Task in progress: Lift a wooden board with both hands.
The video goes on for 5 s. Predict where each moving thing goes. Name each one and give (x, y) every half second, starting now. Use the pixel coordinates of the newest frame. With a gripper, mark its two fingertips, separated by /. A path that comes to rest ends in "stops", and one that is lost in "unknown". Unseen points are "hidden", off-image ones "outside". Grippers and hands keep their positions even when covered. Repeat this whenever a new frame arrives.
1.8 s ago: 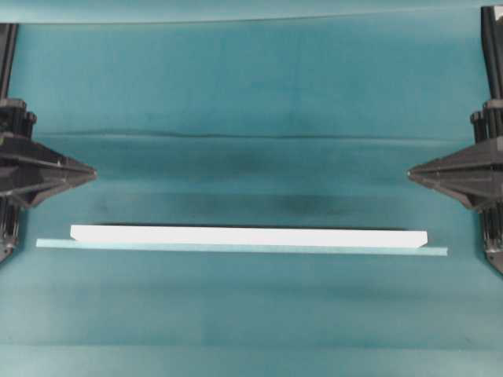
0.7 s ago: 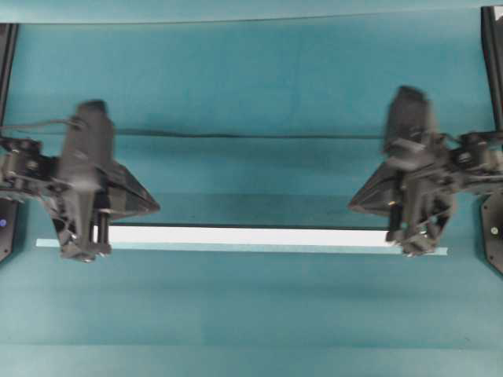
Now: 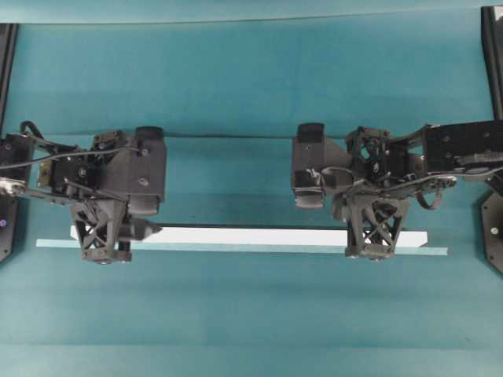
long white wooden board: (249, 236) (249, 236) (249, 236) (249, 236) (249, 236) (249, 236) (250, 235) (251, 233) (248, 220) (247, 208) (247, 195)
left gripper: (160, 185)/(162, 229) (164, 196)/(164, 240) (170, 207)/(170, 251) (171, 210)/(171, 253) (169, 212)/(168, 253) (169, 214)/(168, 254) (169, 219)/(169, 246) (170, 224)/(169, 239) (161, 210)/(160, 227) (153, 198)/(152, 216) (147, 184)/(145, 204)
right gripper: (332, 204)/(332, 215) (339, 199)/(339, 243) (333, 206)/(333, 249) (329, 210)/(327, 251) (328, 215)/(327, 257) (325, 217)/(324, 257) (327, 223)/(325, 251) (328, 228)/(326, 244) (329, 215)/(328, 232) (333, 202)/(331, 221) (338, 189)/(336, 209)

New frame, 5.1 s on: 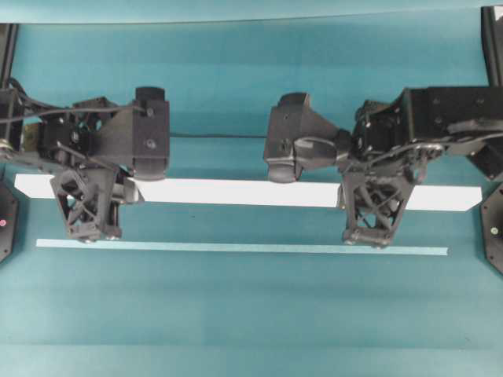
long white wooden board: (248, 192) (246, 171) (245, 158) (245, 148) (244, 153) (243, 165) (241, 178) (244, 199) (245, 212) (250, 222) (246, 228)
left gripper: (145, 181)/(144, 201) (133, 158)/(132, 182) (122, 142)/(121, 168) (115, 132)/(114, 159) (120, 138)/(119, 165) (130, 151)/(130, 176) (141, 165)/(141, 188) (153, 189)/(153, 208) (159, 204)/(159, 222) (166, 216)/(166, 232) (165, 221)/(165, 236)
right gripper: (339, 186)/(337, 207) (345, 162)/(344, 186) (352, 148)/(350, 173) (357, 137)/(356, 165) (355, 143)/(353, 169) (349, 156)/(347, 180) (342, 170)/(340, 192) (330, 193)/(328, 211) (322, 205)/(320, 222) (324, 216)/(322, 232) (319, 222)/(317, 238)

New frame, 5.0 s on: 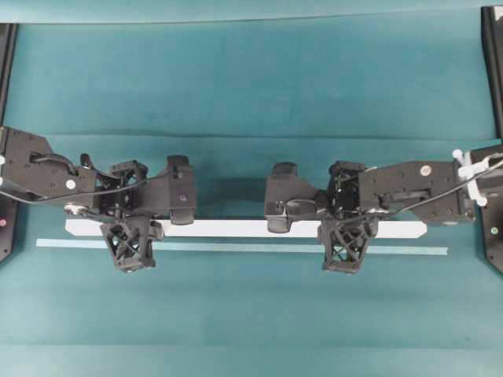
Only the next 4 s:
left gripper: (165, 221)/(165, 236) (167, 224)/(167, 239) (167, 225)/(167, 240) (164, 218)/(164, 246) (160, 211)/(161, 253) (156, 206)/(157, 249) (147, 189)/(149, 231) (108, 146)/(104, 197) (88, 135)/(82, 189)
right gripper: (319, 222)/(317, 238) (319, 226)/(317, 242) (321, 228)/(320, 243) (323, 224)/(322, 252) (325, 219)/(325, 261) (328, 212)/(326, 255) (328, 189)/(326, 233) (357, 150)/(352, 199) (400, 128)/(399, 183)

